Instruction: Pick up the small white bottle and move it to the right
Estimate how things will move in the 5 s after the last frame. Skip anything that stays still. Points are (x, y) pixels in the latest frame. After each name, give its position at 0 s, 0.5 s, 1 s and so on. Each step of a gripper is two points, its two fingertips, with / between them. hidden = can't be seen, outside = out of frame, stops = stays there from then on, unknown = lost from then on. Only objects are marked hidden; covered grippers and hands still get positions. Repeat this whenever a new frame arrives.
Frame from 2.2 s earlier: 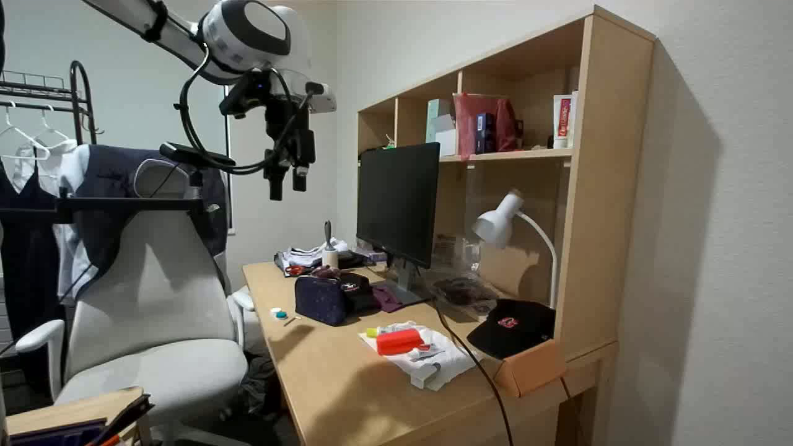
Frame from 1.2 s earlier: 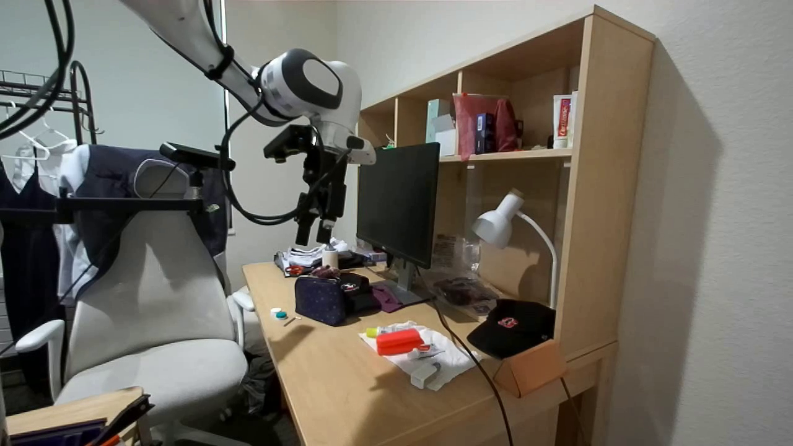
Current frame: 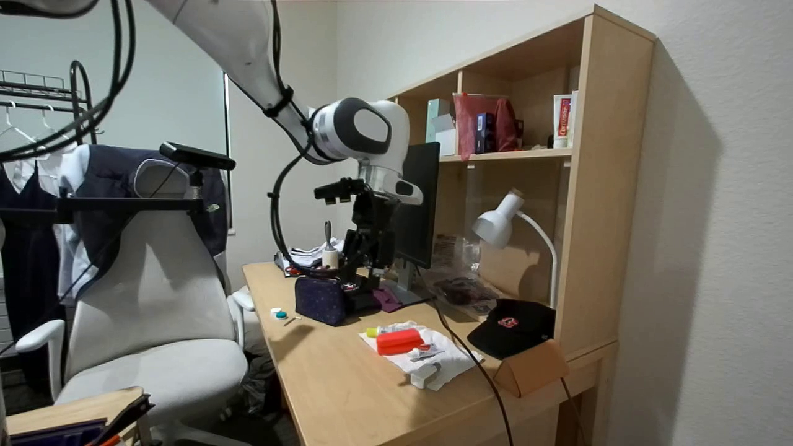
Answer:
gripper: (371, 289)/(350, 283) (411, 326)/(383, 316) (416, 333)/(388, 322) (434, 339)/(406, 328) (443, 353)/(413, 341) (455, 365)/(423, 352) (458, 364)/(427, 351) (455, 358)/(423, 345) (450, 377)/(419, 362) (454, 374)/(422, 361) (451, 372)/(427, 361)

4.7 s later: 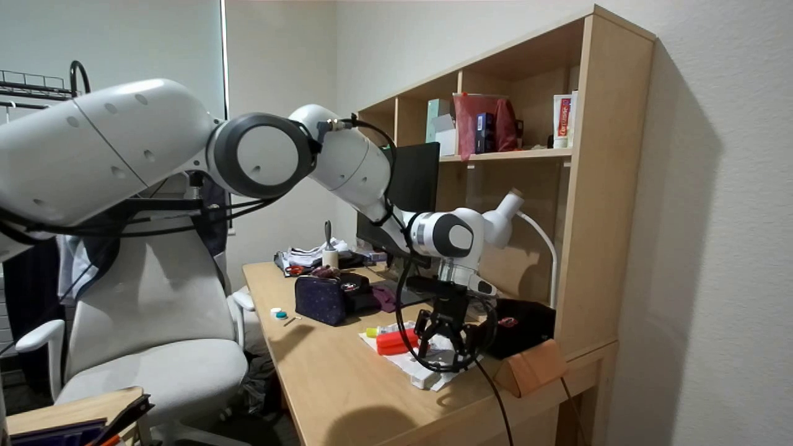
small white bottle: (425, 374) (425, 374) (426, 366) (427, 357) (429, 348) (438, 344) (436, 343) (440, 347) (453, 352) (465, 353) (462, 360)
gripper: (454, 372)/(423, 359) (448, 372)/(429, 364) (441, 371)/(435, 368) (444, 365)/(437, 362) (448, 342)/(442, 339) (455, 335)/(451, 332) (449, 331)/(445, 328) (452, 334)/(448, 330) (471, 340)/(467, 336) (480, 336)/(475, 333) (472, 348)/(469, 344)

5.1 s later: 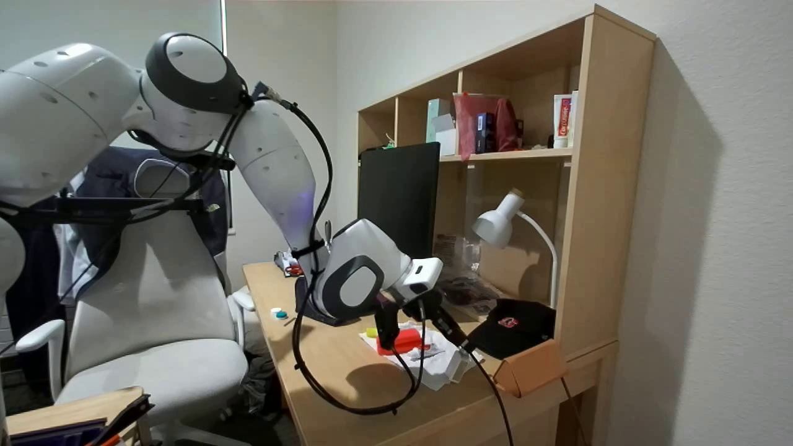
small white bottle: (458, 364) (456, 357) (445, 351) (437, 352) (435, 352) (429, 350) stops
gripper: (471, 349)/(468, 345) (469, 342)/(465, 338) (454, 334)/(451, 331) (448, 335)/(445, 332) (444, 335)/(441, 332) (433, 334)/(430, 331) (418, 354)/(413, 342) (415, 368)/(410, 349) (407, 368)/(401, 348) (402, 369)/(391, 349) (408, 362)/(391, 342)

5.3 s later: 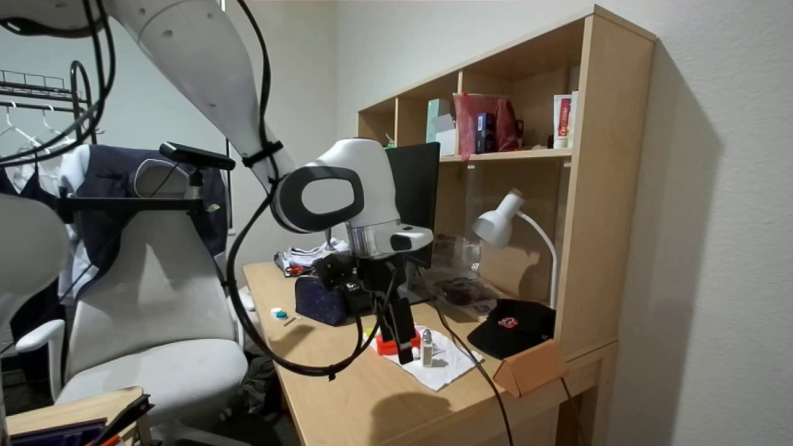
small white bottle: (426, 348) (426, 348) (426, 348) (426, 348) (426, 348) (426, 348) (426, 348) (427, 348) (427, 348) (427, 348) (441, 357)
gripper: (406, 361)/(390, 341) (393, 323)/(389, 303) (401, 323)/(401, 304) (425, 336)/(421, 315) (436, 337)/(426, 318) (436, 337)/(429, 323) (437, 342)/(429, 324) (434, 345)/(427, 329) (430, 345)/(427, 338) (429, 343)/(427, 338) (443, 350)/(440, 345)

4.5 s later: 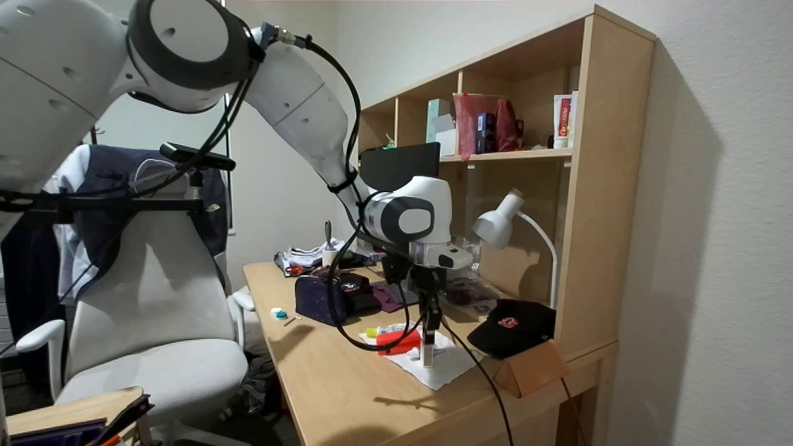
small white bottle: (428, 348) (443, 358) (463, 374) (466, 385) (463, 382) stops
gripper: (430, 343)/(428, 338) (445, 351)/(442, 346) (467, 366)/(463, 360) (469, 377)/(464, 371) (462, 370)/(456, 364) (461, 369)/(455, 364) (468, 372)/(449, 357) (480, 331)/(452, 318) (447, 270)/(426, 264) (419, 242)/(402, 240) (400, 262)/(388, 258)

